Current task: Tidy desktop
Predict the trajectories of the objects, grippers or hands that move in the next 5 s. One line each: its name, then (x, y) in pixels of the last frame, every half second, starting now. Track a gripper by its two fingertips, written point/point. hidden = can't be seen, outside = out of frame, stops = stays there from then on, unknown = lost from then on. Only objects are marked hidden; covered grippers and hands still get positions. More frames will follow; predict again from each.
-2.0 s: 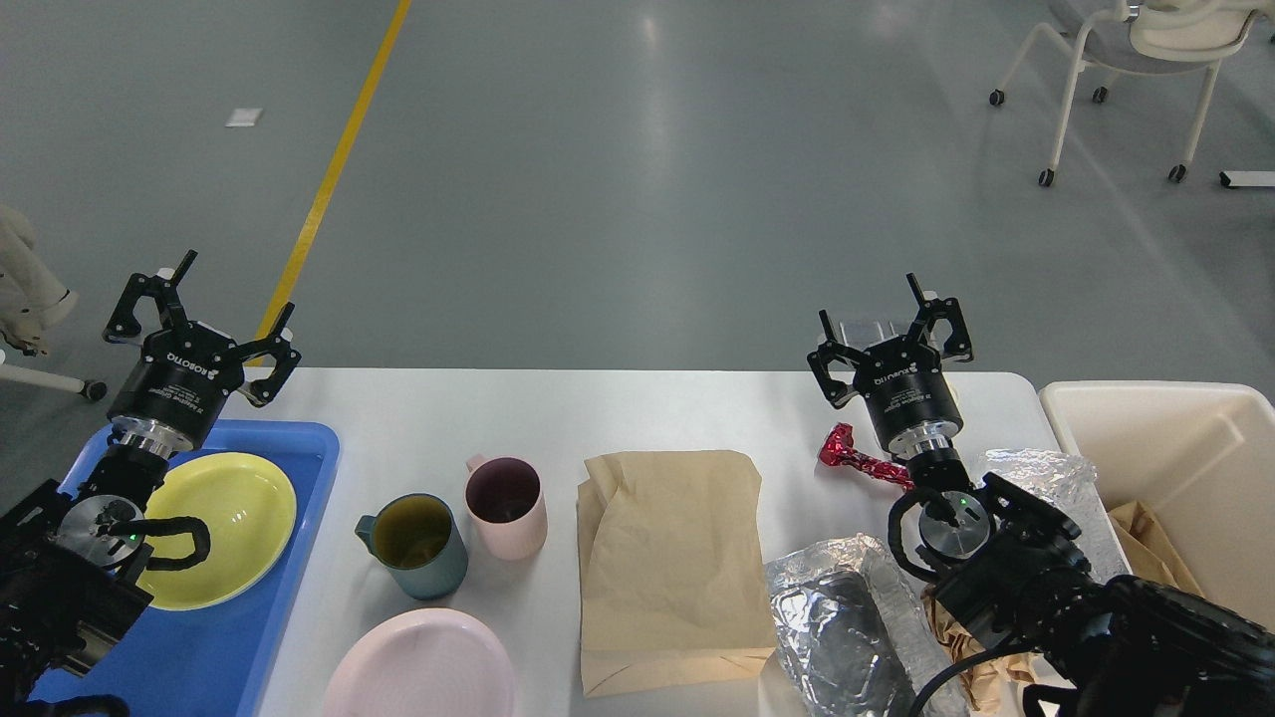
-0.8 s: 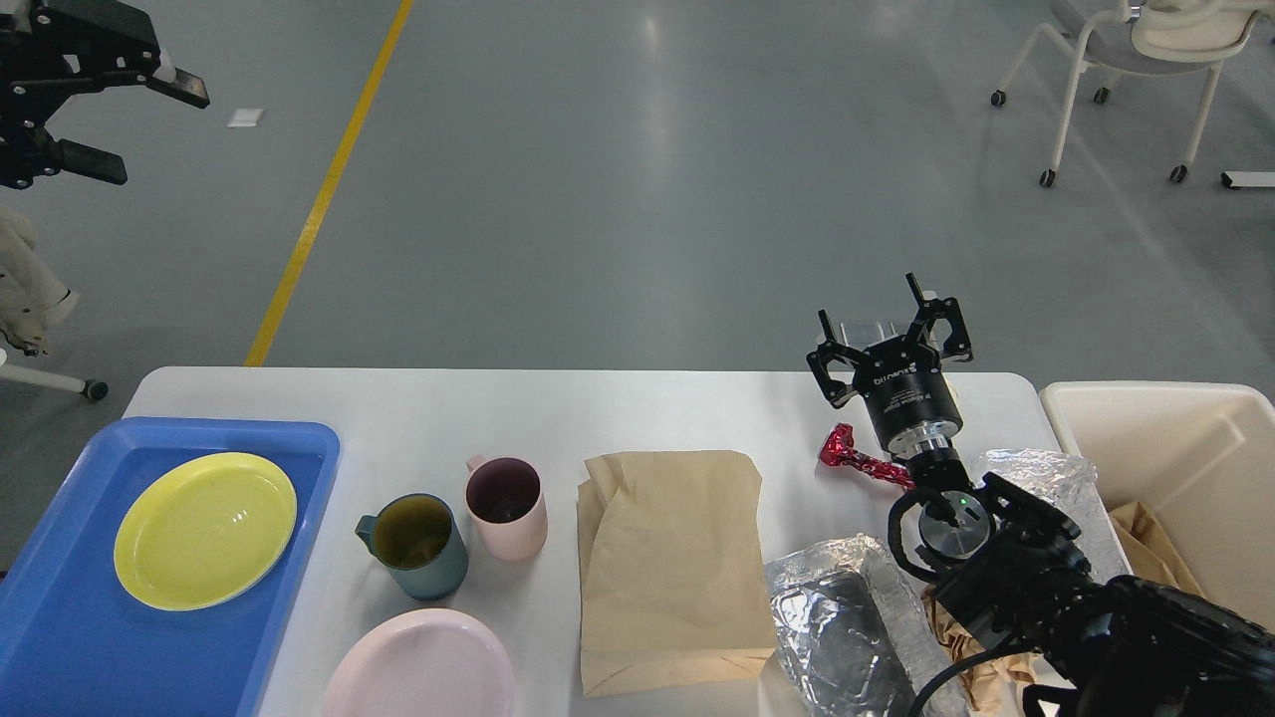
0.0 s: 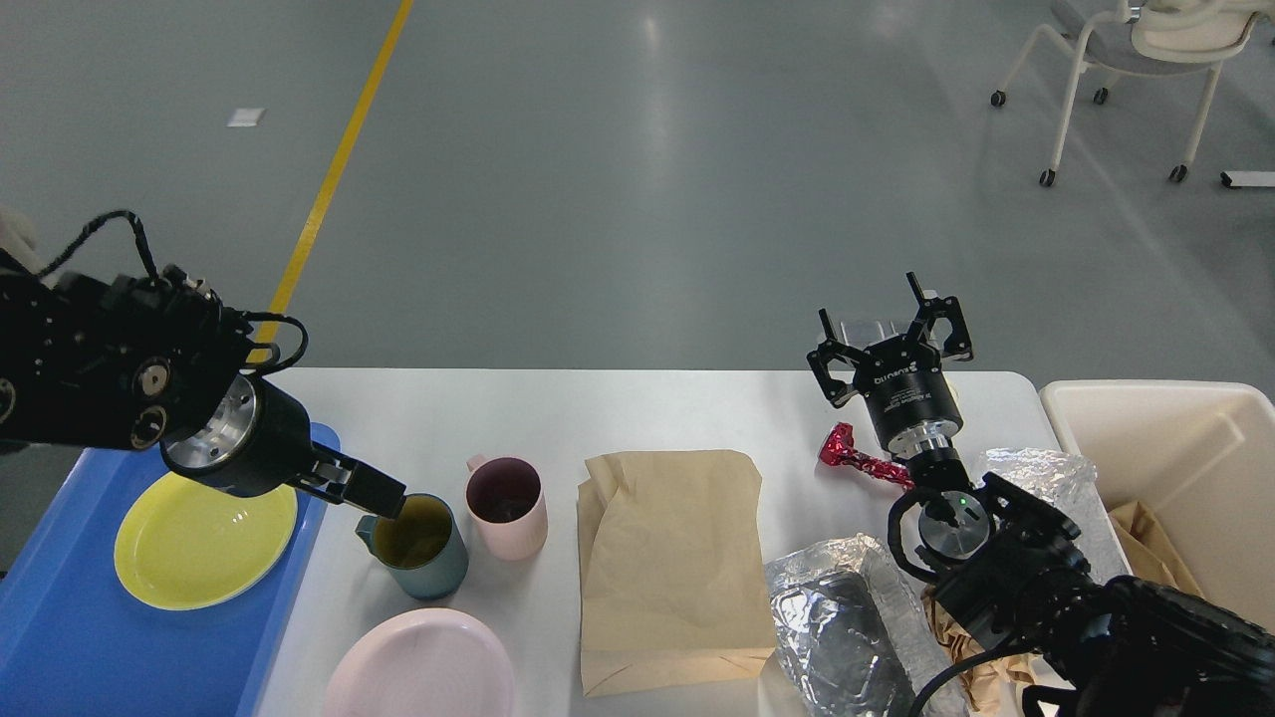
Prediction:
teal mug: (416, 546) (416, 546) (416, 546) (416, 546) (422, 536) (403, 465) (158, 330) (0, 580) (13, 636) (31, 657) (44, 673)
robot's left gripper: (398, 501)/(319, 470) (386, 474)/(329, 447) (392, 498)/(350, 472) (416, 507)/(383, 485) (399, 507)/(398, 507) (374, 449)/(372, 448) (116, 294)/(113, 294) outside (7, 630)/(1, 625) (32, 652)/outside (27, 410)/outside

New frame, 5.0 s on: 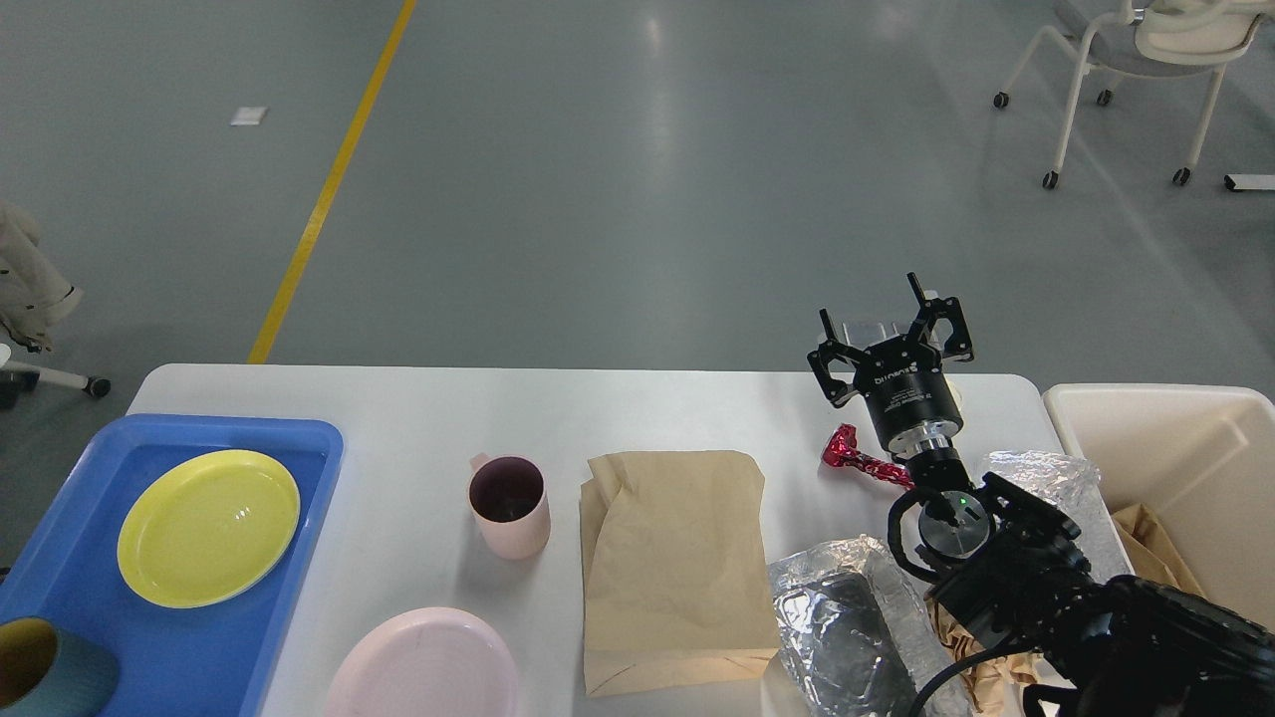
pink mug: (506, 506) (506, 506) (506, 506) (506, 506) (504, 509) (491, 463) (265, 349) (164, 615) (140, 666) (146, 679) (131, 679)
robot's left gripper: (29, 390)/outside (404, 141)/(330, 120) (464, 440)/(404, 416) (473, 482)/(420, 467) (466, 498)/(466, 498) (452, 426)/(452, 426) (229, 298)/(229, 298) (134, 567)/(134, 567) (112, 625)/(112, 625) (126, 642)/(102, 629) (180, 553)/(116, 525)

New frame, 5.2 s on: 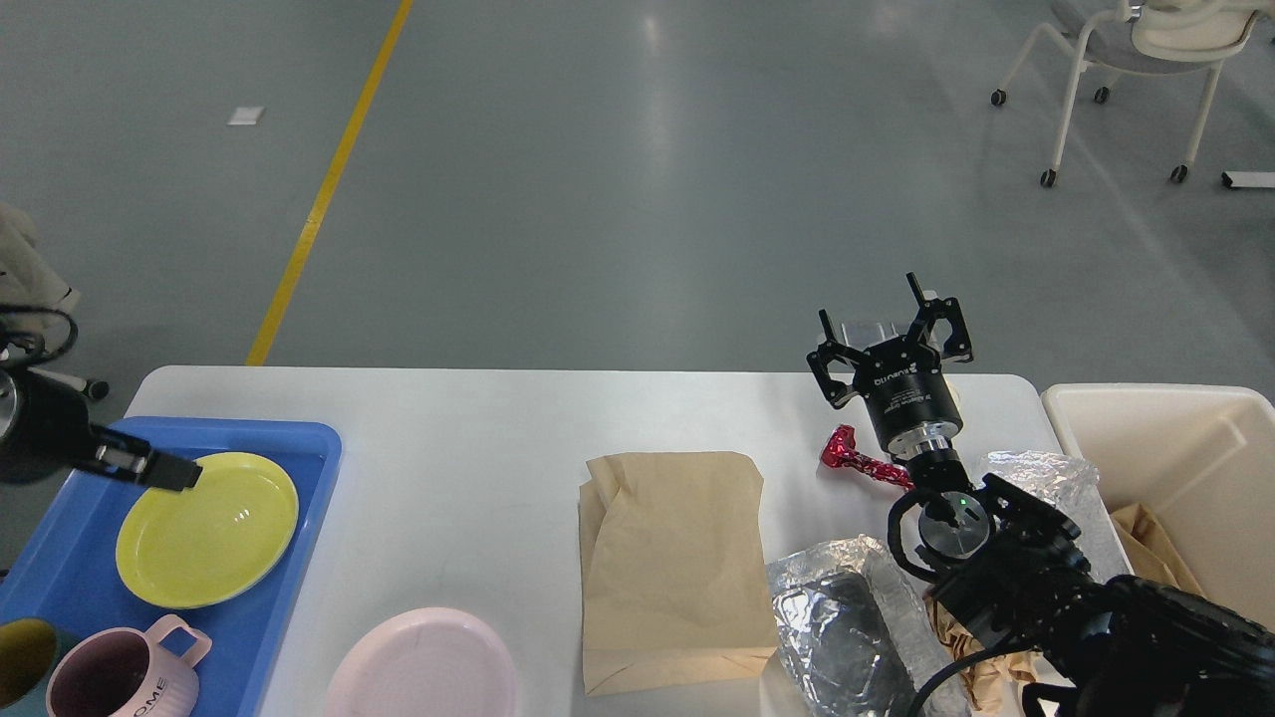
pink plate: (420, 691) (420, 691) (420, 691) (420, 691) (420, 691) (417, 690) (416, 690) (439, 585) (436, 326) (260, 414) (143, 492)
robot's left gripper: (217, 405)/(146, 382) (433, 222)/(363, 197) (434, 594)/(385, 554) (398, 671)/(353, 638) (387, 673)/(342, 641) (364, 683)/(334, 664) (355, 673)/(355, 673) (363, 608)/(363, 608) (358, 277)/(358, 277) (86, 377)/(86, 377) (66, 469)/(66, 469)

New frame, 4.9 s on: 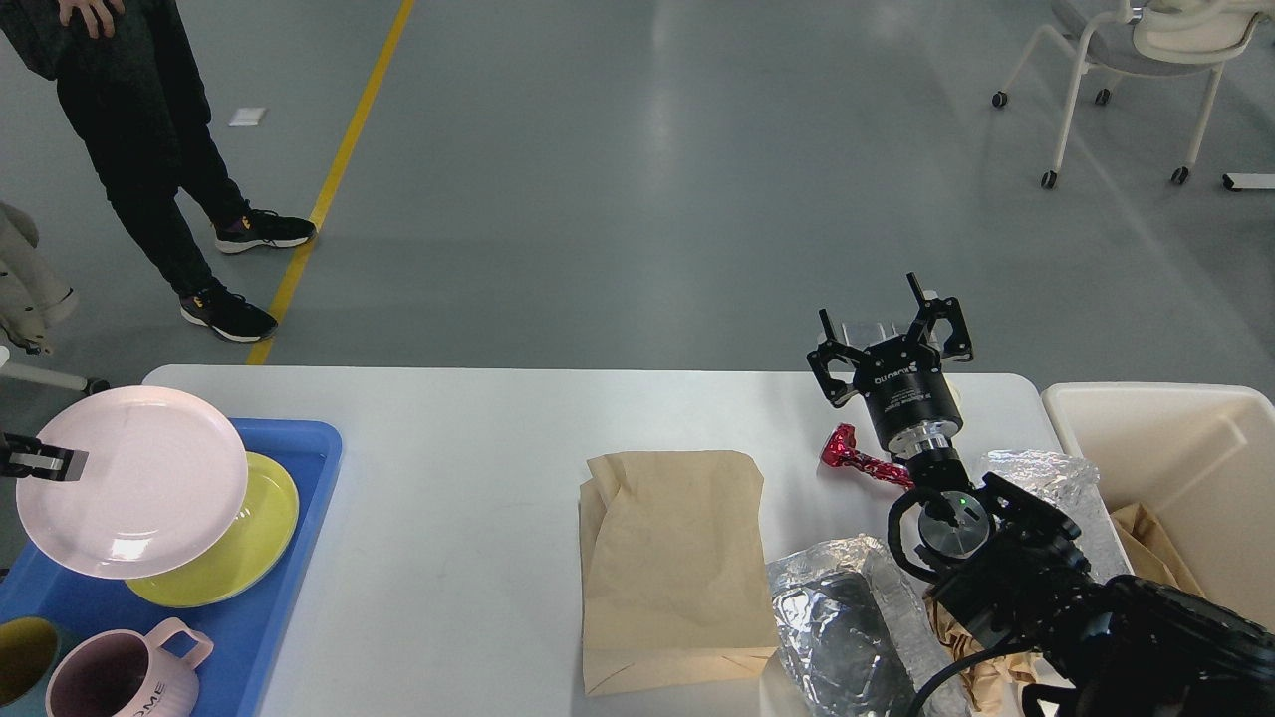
pink plate: (131, 482) (173, 520) (205, 528) stops
robot's left gripper: (46, 453)/(46, 453) (94, 495)/(76, 493) (142, 468)/(74, 460) outside/(173, 36) (344, 74)/(386, 171) (308, 121)/(375, 197) (295, 122)/(364, 197) (330, 179)/(395, 247) (315, 278)/(386, 330) (313, 293)/(385, 344) (311, 291)/(384, 342)

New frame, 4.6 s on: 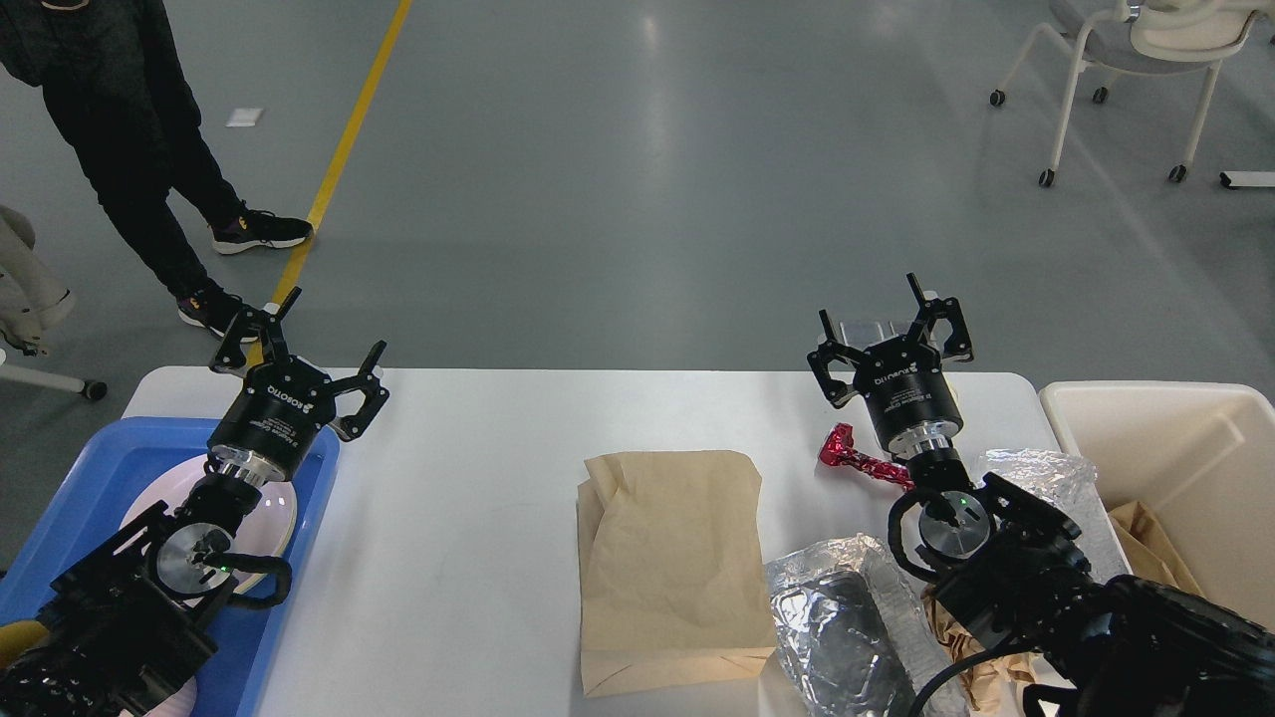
robot's right gripper: (900, 268)/(821, 303) (900, 268)/(821, 303) (898, 265)/(819, 299) outside outside (1108, 52)/(1001, 99) (1013, 38)/(933, 110) (805, 98)/(882, 120) (981, 415)/(1080, 416) (1054, 438)/(1149, 447) (1055, 530)/(1136, 530)

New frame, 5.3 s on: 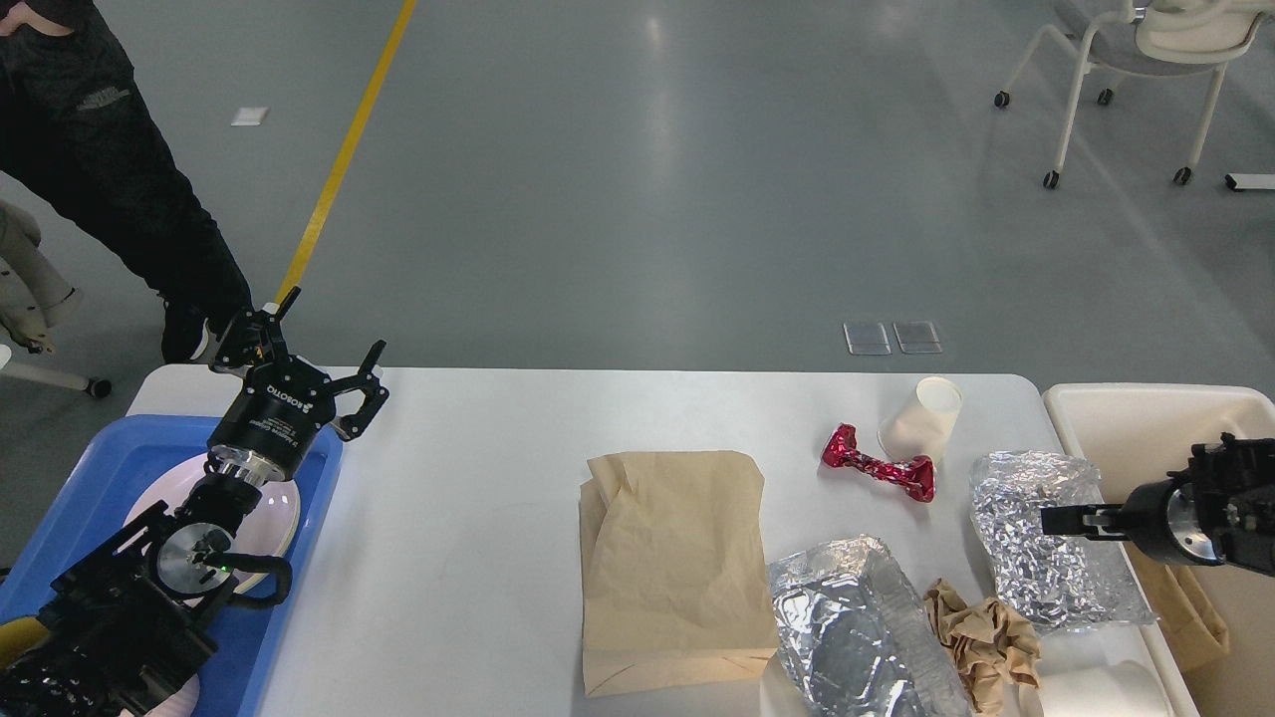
flat brown paper bag: (673, 570) (673, 570) (673, 570) (673, 570) (673, 570) (673, 574) (686, 578) (719, 480) (864, 260) (1146, 361) (1255, 514)
aluminium foil tray: (863, 635) (863, 635) (863, 635) (863, 635) (863, 635) (865, 641) (871, 646) (869, 629) (863, 605) stops
robot's right gripper: (1040, 525)/(1119, 527) (932, 370)/(1010, 383) (664, 338)/(772, 306) (676, 552)/(762, 540) (711, 602)/(794, 596) (722, 601)/(766, 603) (732, 620)/(732, 620) (746, 540)/(746, 540) (893, 204)/(893, 204) outside outside

